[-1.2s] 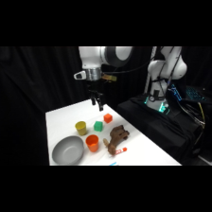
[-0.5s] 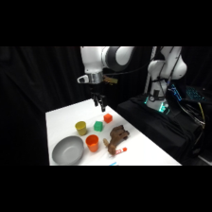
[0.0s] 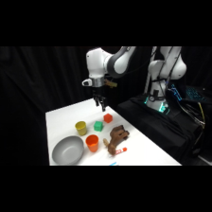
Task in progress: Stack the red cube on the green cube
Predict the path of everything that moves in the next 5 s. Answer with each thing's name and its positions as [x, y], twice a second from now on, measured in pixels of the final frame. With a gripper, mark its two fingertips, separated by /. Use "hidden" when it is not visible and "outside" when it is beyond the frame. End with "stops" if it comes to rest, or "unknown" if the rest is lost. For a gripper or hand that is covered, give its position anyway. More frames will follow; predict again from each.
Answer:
red cube: [108, 118] [108, 118] [108, 118] [108, 118] [108, 118] [108, 118] [108, 118] [107, 118] [106, 116] [105, 114] [103, 114]
black robot gripper: [97, 106]/[104, 111] [99, 106]/[105, 111] [101, 109]/[107, 114] [103, 111]/[109, 116] [104, 113]/[111, 118] [105, 114]/[111, 119] [105, 116]/[110, 120] [105, 116]/[109, 119] [104, 115]/[108, 118] [103, 113]/[107, 116] [102, 113]/[105, 116]

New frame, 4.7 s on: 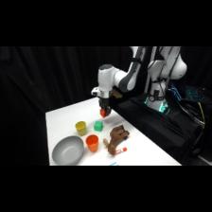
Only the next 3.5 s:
red cube: [104, 113] [102, 115] [100, 117] [99, 119] [99, 120] stops
black robot gripper: [103, 112]/[106, 115] [101, 113]/[104, 117] [99, 116]/[102, 119] [98, 118]/[100, 122] [97, 119]/[100, 123] [97, 119]/[100, 124] [96, 117]/[100, 124] [94, 114]/[99, 122]

